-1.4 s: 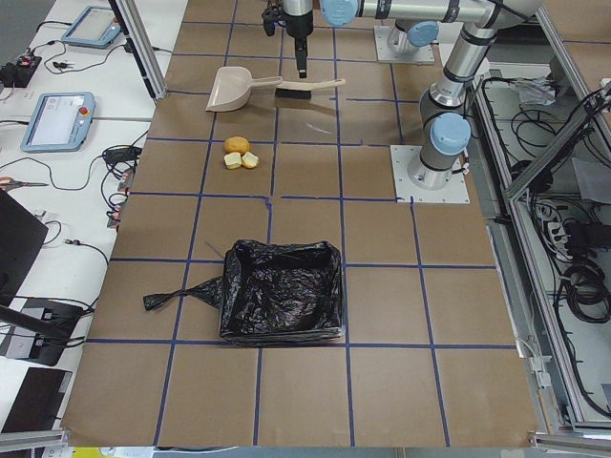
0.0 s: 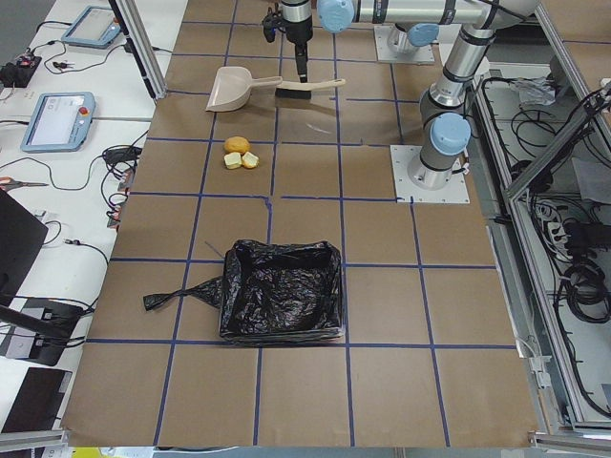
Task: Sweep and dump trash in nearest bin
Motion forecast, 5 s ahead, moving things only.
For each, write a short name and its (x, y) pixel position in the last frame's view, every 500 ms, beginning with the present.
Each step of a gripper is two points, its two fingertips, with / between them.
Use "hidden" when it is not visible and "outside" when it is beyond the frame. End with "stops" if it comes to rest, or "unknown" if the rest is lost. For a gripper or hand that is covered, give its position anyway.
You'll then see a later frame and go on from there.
robot's left gripper: (304, 83)/(304, 65) (296, 82)/(296, 64) (279, 84)/(280, 65) (265, 82)/(267, 62) (262, 80)/(265, 62) (264, 84)/(267, 68) (268, 87)/(271, 72) (271, 89)/(274, 74) (272, 90)/(274, 77) stops
robot's right gripper: outside outside (300, 3)/outside (307, 10)/outside stops

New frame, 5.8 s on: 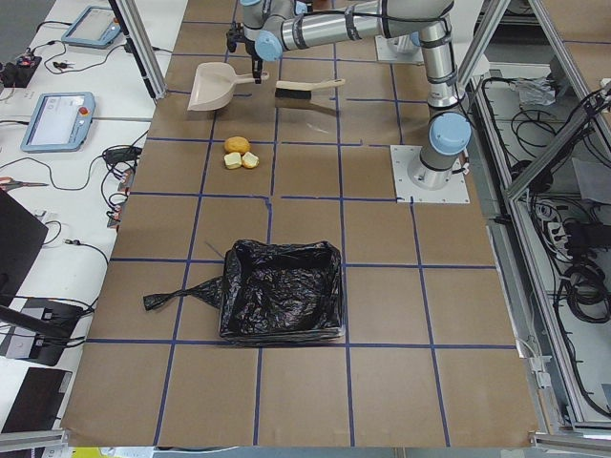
beige dustpan: (219, 86) (210, 107) (201, 129) (197, 145) (197, 155) (198, 165) (199, 167) (201, 168) stops
robot's left gripper: (258, 84)/(259, 78) (247, 97)/(248, 91) (247, 124)/(248, 117) (247, 149)/(249, 141) (247, 160)/(249, 152) (248, 167)/(252, 159) (249, 170)/(253, 162) stops
robot's right gripper: (309, 13)/outside (308, 17)/(309, 4) (310, 39)/(312, 25) (319, 67)/(322, 52) (329, 85)/(334, 69) (331, 88)/(336, 72) (331, 87)/(334, 71) (330, 89)/(333, 75) (331, 90)/(333, 77) (332, 88)/(334, 80) (333, 87)/(333, 83)

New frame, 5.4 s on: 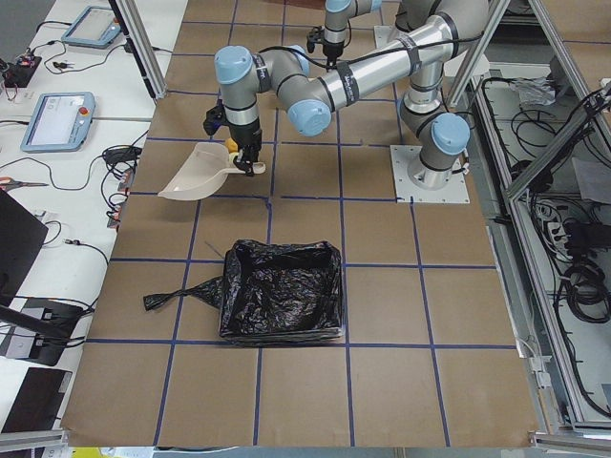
beige dustpan: (202, 172) (214, 176) (225, 180) (230, 182) (237, 189) (244, 197) (244, 201) (242, 199) (242, 197) stops
hand brush with black bristles: hidden hidden (281, 80) (275, 79) (269, 85) (262, 91) (255, 106) (251, 116) hidden hidden hidden
robot's left gripper: (251, 176)/(255, 169) (256, 188)/(262, 181) (260, 196)/(268, 189) (262, 199)/(271, 193) (253, 208)/(263, 204) (252, 225)/(263, 222) (250, 232)/(260, 230) (247, 228)/(258, 225) stops
robot's right gripper: (328, 85)/(329, 80) (320, 81)/(320, 77) (308, 83)/(308, 79) (303, 83)/(304, 79) (302, 84)/(302, 80) (294, 91)/(295, 87) (287, 110)/(287, 106) (282, 120)/(282, 116) (278, 122)/(279, 117) (277, 126)/(277, 122) (277, 126)/(277, 122)

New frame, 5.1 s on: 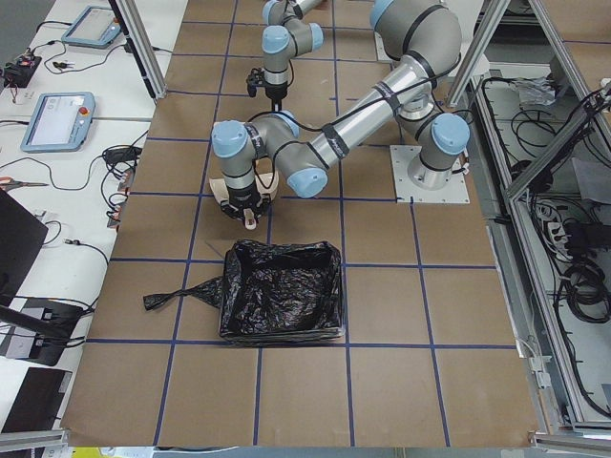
pale yellow food chunk: (250, 160) (250, 160) (250, 160) (250, 161) (251, 162) (252, 164) (252, 166) (252, 170) (252, 172) stops
robot's right gripper: (277, 126)/(277, 121) (277, 126)/(277, 122) (277, 126)/(277, 122) (277, 126)/(277, 122) (277, 128)/(277, 123) (277, 134)/(277, 129) (279, 144)/(279, 139) (279, 148)/(279, 143) (280, 151)/(280, 146) (283, 156)/(283, 151) (287, 158)/(286, 154)

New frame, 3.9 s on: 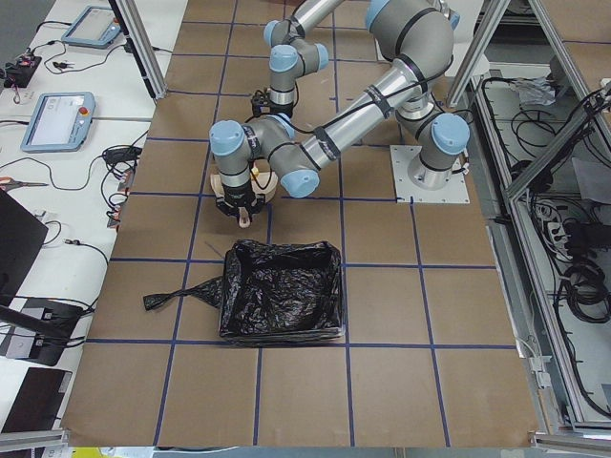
beige dustpan: (244, 191) (244, 189) (243, 188) (243, 187) (244, 186) (243, 184) (242, 182) (240, 180) (238, 177) (236, 177) (238, 189)
hand brush with black bristles: hidden hidden (261, 161) (261, 162) (261, 160) (260, 153) hidden hidden hidden (261, 104) (272, 94)
robot's left gripper: (240, 221)/(251, 220) (240, 220)/(250, 219) (240, 218)/(250, 217) (242, 218)/(252, 217) (242, 217)/(252, 216) (241, 215)/(251, 214) (240, 213)/(251, 212) (241, 209)/(251, 208) (242, 205)/(252, 203) stops
robot's right gripper: (280, 149)/(280, 145) (282, 155)/(282, 150) (286, 158)/(286, 153) (287, 158)/(287, 154) (289, 159)/(288, 154) (287, 152)/(286, 148) (285, 145)/(285, 140) (284, 129)/(284, 125) (288, 114)/(288, 109) (293, 104)/(293, 99) (303, 95)/(303, 90)

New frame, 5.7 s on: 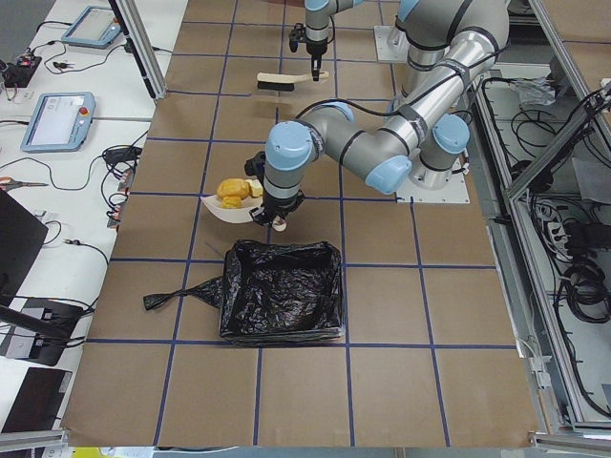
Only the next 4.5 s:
beige dustpan: (241, 204) (257, 220) (287, 255) (314, 287) (321, 298) (325, 305) (323, 311) (314, 314) (305, 318) (300, 320)
hand brush with black bristles: (286, 81) (289, 81) (289, 83) (289, 86) (292, 89) (297, 92) (300, 93) stops
orange-brown bread roll: (233, 189) (240, 207) (268, 242) (295, 274) (300, 282) (298, 282) (293, 282) (288, 281) (283, 279) (280, 279)
pale yellow food chunk: (231, 202) (241, 225) (271, 263) (298, 296) (305, 302) (306, 299) (305, 298) (301, 299) (298, 299) (296, 300)
pale yellow food chunk: (254, 189) (263, 204) (293, 238) (320, 270) (328, 280) (330, 285) (329, 289) (324, 291) (319, 294) (316, 295)
robot's left gripper: (269, 225)/(280, 220) (296, 245)/(305, 237) (336, 285)/(345, 275) (365, 320)/(374, 311) (373, 332)/(383, 322) (376, 336)/(386, 327) (372, 339)/(382, 330) (363, 337)/(374, 328) (338, 333)/(351, 326) (335, 331)/(348, 325)
robot's right gripper: (316, 82)/(316, 77) (318, 82)/(319, 77) (318, 84)/(319, 79) (317, 87)/(318, 82) (319, 91)/(320, 86) (324, 92)/(324, 88) (330, 93)/(330, 88) stops

